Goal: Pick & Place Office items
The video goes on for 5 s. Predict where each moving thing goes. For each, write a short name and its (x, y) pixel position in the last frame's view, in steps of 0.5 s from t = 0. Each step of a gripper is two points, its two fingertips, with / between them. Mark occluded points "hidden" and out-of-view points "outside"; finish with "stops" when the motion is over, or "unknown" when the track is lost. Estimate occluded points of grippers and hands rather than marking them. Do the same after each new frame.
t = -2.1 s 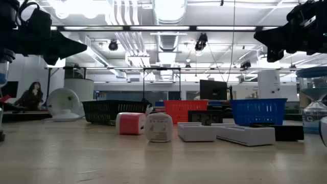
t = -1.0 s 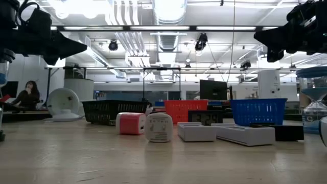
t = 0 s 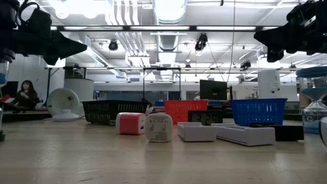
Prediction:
robot's left gripper: (84, 49)/(85, 48) (84, 49)/(85, 48) (84, 44)/(84, 43) (83, 32)/(84, 32) (83, 30)/(83, 29) (84, 34)/(84, 34) (84, 37)/(84, 36) stops
robot's right gripper: (255, 35)/(254, 36) (255, 35)/(254, 36) (255, 35)/(254, 36) (254, 27)/(253, 28) (249, 0)/(249, 1) outside outside (325, 4)/(306, 20) outside/(314, 18) outside/(320, 42) outside

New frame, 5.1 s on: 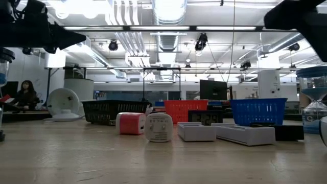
blue hourglass: hidden hidden hidden hidden hidden (313, 10) hidden hidden hidden hidden (233, 19)
robot's right gripper: outside outside outside outside outside outside/(313, 7) outside outside outside outside outside/(239, 11)

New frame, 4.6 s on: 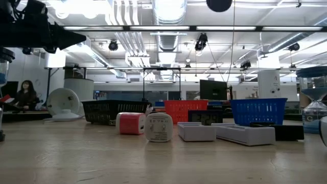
blue hourglass: (219, 2) (238, 25) (253, 54) (254, 72) (257, 86) (259, 98) (260, 103) (256, 103) (253, 103) stops
robot's right gripper: outside (245, 12)/(243, 22) (257, 45)/(254, 49) (256, 61)/(253, 63) (259, 74)/(255, 76) (260, 86)/(257, 86) (261, 92)/(257, 92) (255, 91)/(252, 91) (254, 91)/(251, 92) (253, 90)/(248, 91) (250, 72)/(245, 74)

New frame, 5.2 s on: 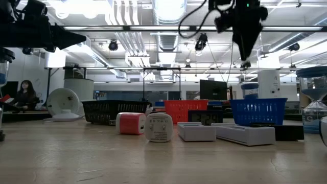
robot's left gripper: (84, 40)/(84, 39) (84, 40)/(85, 40) (84, 41)/(85, 41) (84, 41)/(85, 41) (84, 41)/(85, 41) (84, 43)/(85, 43) (84, 48)/(84, 47) outside outside outside (183, 39)/(183, 38)
robot's right gripper: (247, 55)/(244, 59) outside/(229, 3) outside (247, 7)/(247, 7) (261, 11)/(261, 11) (259, 30)/(259, 30) (259, 27)/(259, 27) (259, 28)/(259, 28) (258, 30)/(258, 30) (255, 33)/(255, 33) (252, 40)/(252, 40)

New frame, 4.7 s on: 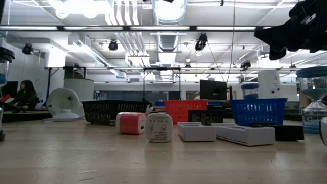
black digital clock: (205, 119) (205, 119) (205, 119) (205, 119) (205, 119) (205, 119) (205, 119) (206, 111) (208, 72) (211, 32) hidden
robot's left gripper: (172, 2)/(172, 2) (188, 58)/(188, 57) (198, 83)/(197, 83) (202, 94)/(203, 94) (209, 97)/(210, 97) (205, 105)/(206, 106) (205, 114)/(206, 116) (206, 116)/(206, 117) (211, 107)/(211, 108) (210, 39)/(210, 37) outside
robot's right gripper: (254, 34)/(254, 34) (252, 40)/(252, 40) stops

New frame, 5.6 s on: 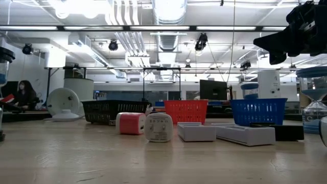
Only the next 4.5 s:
black digital clock: hidden hidden hidden (73, 5) (75, 7) (77, 10) (80, 8) (87, 6) (98, 17) (109, 52)
robot's left gripper: outside outside outside (78, 10)/(77, 7) (82, 35)/(81, 33) (81, 24)/(79, 21) (83, 14)/(83, 11) (93, 8)/(93, 6) (103, 21)/(103, 21) (111, 53)/(111, 53)

